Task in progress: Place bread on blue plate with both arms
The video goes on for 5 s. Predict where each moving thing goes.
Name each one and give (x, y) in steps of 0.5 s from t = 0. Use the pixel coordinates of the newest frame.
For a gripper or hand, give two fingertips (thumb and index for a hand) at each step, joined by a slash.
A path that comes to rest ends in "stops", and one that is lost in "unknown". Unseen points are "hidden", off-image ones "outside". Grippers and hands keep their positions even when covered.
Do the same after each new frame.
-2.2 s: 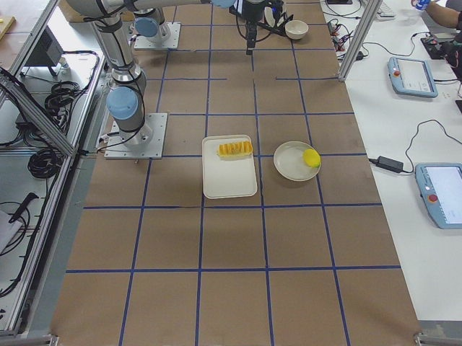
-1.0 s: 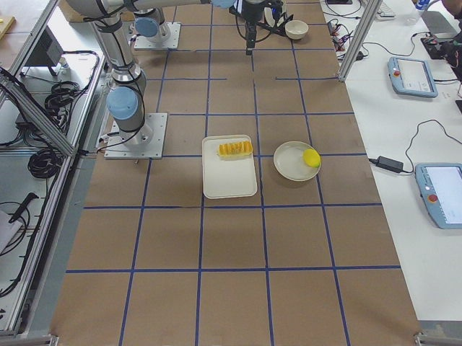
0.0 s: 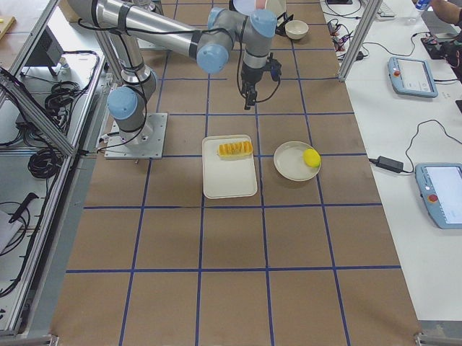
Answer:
yellow ridged bread: (235, 149) (235, 149) (235, 149) (235, 149) (235, 149) (233, 148) (232, 147) (230, 146) (233, 139) (242, 126) (241, 97)
human hand: (426, 3)/(422, 1) (425, 3)/(420, 2) (424, 4)/(419, 2) (423, 4)/(418, 2) (422, 3)/(417, 2) (421, 3)/(417, 1) (421, 3)/(417, 1) (421, 3)/(417, 1) (421, 3)/(417, 1) (421, 3)/(417, 1) (418, 4)/(412, 4)
robot's left gripper: outside outside outside outside outside outside outside outside/(250, 2) outside outside outside
robot's right gripper: (244, 95)/(247, 110) (238, 123)/(241, 138) (242, 132)/(244, 148) (244, 139)/(246, 155) (239, 140)/(242, 155) (238, 141)/(240, 156) (236, 142)/(238, 155) (231, 141)/(232, 150) (236, 143)/(237, 145) (246, 126)/(247, 128) (248, 80)/(248, 82)

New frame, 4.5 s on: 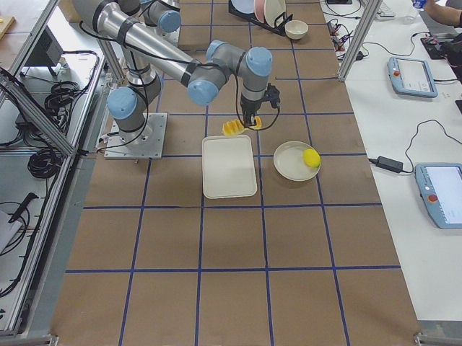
yellow ridged bread: (242, 125) (241, 96) (239, 67) (238, 40) (237, 41) (236, 41) (237, 43) (237, 45) (242, 45) (252, 50) (257, 56)
blue plate: (244, 1) (238, 1) (233, 1) (229, 3) (241, 23) (253, 43) (257, 63) (258, 71) stops
human hand: (421, 3)/(417, 1) (418, 4)/(412, 4) (415, 5)/(408, 7) (413, 6)/(404, 10) (414, 6)/(405, 9) (415, 6)/(406, 9) (416, 6)/(407, 9) (419, 6)/(410, 8) outside outside outside
robot's left gripper: outside outside outside outside (243, 8)/(243, 8) (255, 32)/(255, 32) (260, 52)/(260, 52) (262, 52)/(262, 55) (260, 21)/(260, 27) outside/(253, 1) outside
robot's right gripper: (246, 125)/(247, 127) (248, 79)/(248, 81) (246, 44)/(246, 46) (242, 41)/(243, 43) (241, 42)/(241, 43) (241, 42)/(241, 44) (240, 44)/(241, 46) (240, 45)/(241, 47) (248, 45)/(248, 47) (258, 49)/(259, 51) (259, 56)/(259, 58)

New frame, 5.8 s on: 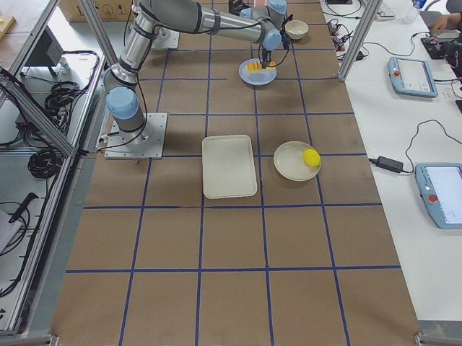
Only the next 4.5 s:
human hand: (433, 33)/(430, 30) (434, 40)/(430, 37) (435, 45)/(430, 42) (435, 45)/(430, 42) (435, 45)/(430, 42) (435, 45)/(430, 42) (435, 45)/(430, 42) (440, 42)/(436, 38) (445, 38)/(442, 34) (450, 35)/(447, 30)
robot's right gripper: (263, 67)/(264, 68) (263, 62)/(264, 71) (265, 56)/(267, 67) (279, 42)/(282, 54) (300, 32)/(303, 45) (299, 31)/(301, 44) (277, 34)/(280, 46) (247, 41)/(249, 55) (239, 43)/(240, 57) (237, 44)/(238, 58)

